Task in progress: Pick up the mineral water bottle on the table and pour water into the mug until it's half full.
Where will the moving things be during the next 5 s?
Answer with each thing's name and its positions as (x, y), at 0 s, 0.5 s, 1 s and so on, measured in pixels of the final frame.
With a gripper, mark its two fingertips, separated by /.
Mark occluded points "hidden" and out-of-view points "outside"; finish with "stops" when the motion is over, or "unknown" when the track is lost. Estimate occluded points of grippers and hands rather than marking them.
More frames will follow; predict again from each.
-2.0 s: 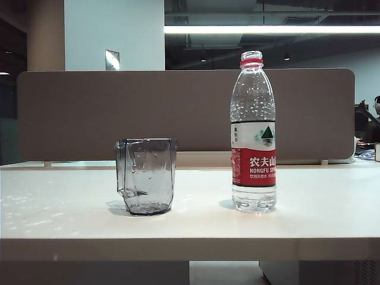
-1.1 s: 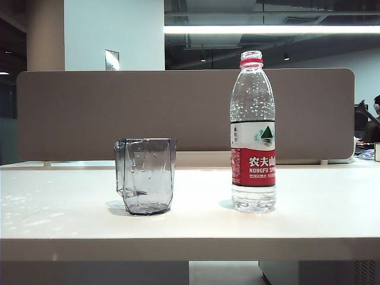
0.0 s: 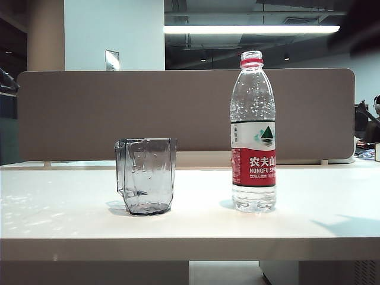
clear water bottle with red label: (254, 133) (254, 133) (254, 133) (254, 133) (254, 133) (254, 133) (254, 133) (245, 133) (242, 133) (243, 133) (247, 132)
robot's right gripper: (333, 51)/(356, 57) (354, 130)/(376, 134) (349, 153)/(372, 159) (330, 149)/(356, 145) (289, 172)/(329, 168) (236, 151)/(289, 153) (230, 150)/(278, 152) (213, 162)/(258, 164) (216, 156)/(253, 159) (223, 157)/(250, 159) (234, 157)/(257, 158)

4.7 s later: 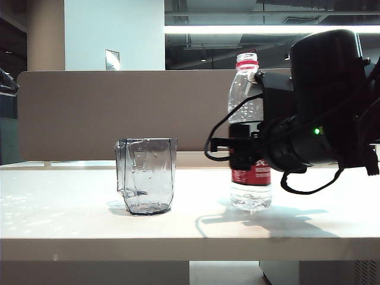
clear water bottle with red label: (249, 133) (245, 131) (240, 118) (234, 107) (237, 117) (236, 114) (235, 110) (235, 111) (236, 112) (236, 110) (235, 102)
robot's right gripper: (231, 157)/(256, 158) (232, 157)/(255, 155) (233, 156)/(251, 145) (238, 132)/(250, 114) (247, 138)/(253, 117) (249, 135)/(251, 113) (246, 124)/(247, 103) (249, 127)/(246, 106) (251, 127)/(247, 106) (252, 126)/(247, 105) (249, 112)/(245, 91)

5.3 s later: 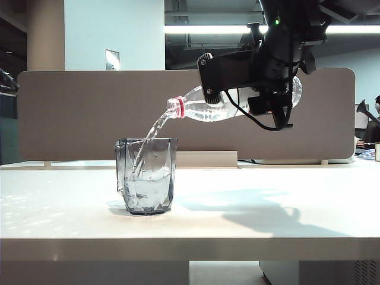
clear water bottle with red label: (235, 100) (235, 99) (233, 98) (224, 96) (231, 104) (227, 124) (226, 131) stops
robot's right gripper: (250, 112)/(245, 91) (251, 112)/(245, 91) (244, 112)/(243, 91) (216, 118)/(234, 109) (212, 127)/(233, 130) (207, 149)/(228, 151) (205, 156)/(232, 158) (202, 165)/(247, 164) (284, 136)/(289, 136) (308, 155)/(310, 155) (329, 180)/(330, 180)

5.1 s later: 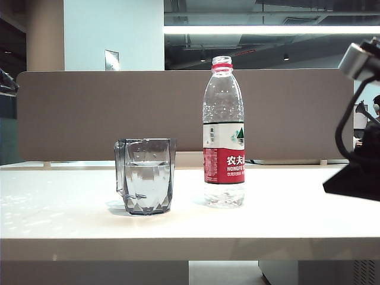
robot's left gripper: (18, 92)/(18, 92) (18, 92)/(18, 92) (18, 92)/(18, 92) (18, 92)/(18, 92) (18, 92)/(18, 92) (18, 93)/(18, 93) (17, 93)/(17, 93) (17, 93)/(17, 93) outside outside outside
robot's right gripper: (332, 186)/(334, 186) outside outside outside outside outside stops

